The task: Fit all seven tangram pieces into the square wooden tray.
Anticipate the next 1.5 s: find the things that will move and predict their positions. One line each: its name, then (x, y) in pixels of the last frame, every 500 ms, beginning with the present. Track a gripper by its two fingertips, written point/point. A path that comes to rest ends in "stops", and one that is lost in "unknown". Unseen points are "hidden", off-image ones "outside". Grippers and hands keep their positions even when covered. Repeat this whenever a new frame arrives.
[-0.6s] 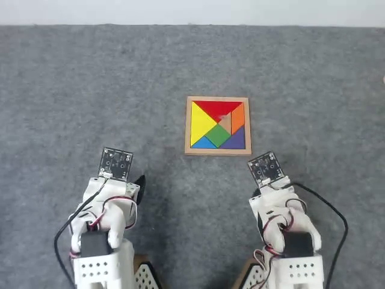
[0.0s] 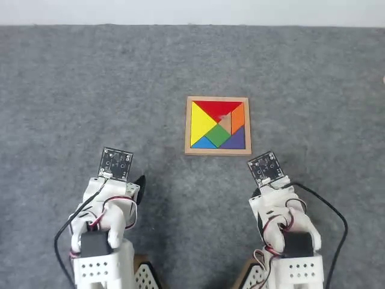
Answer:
right gripper: (262, 187)/(258, 188) (263, 194)/(259, 196) (263, 198)/(259, 200) (263, 198)/(259, 200)

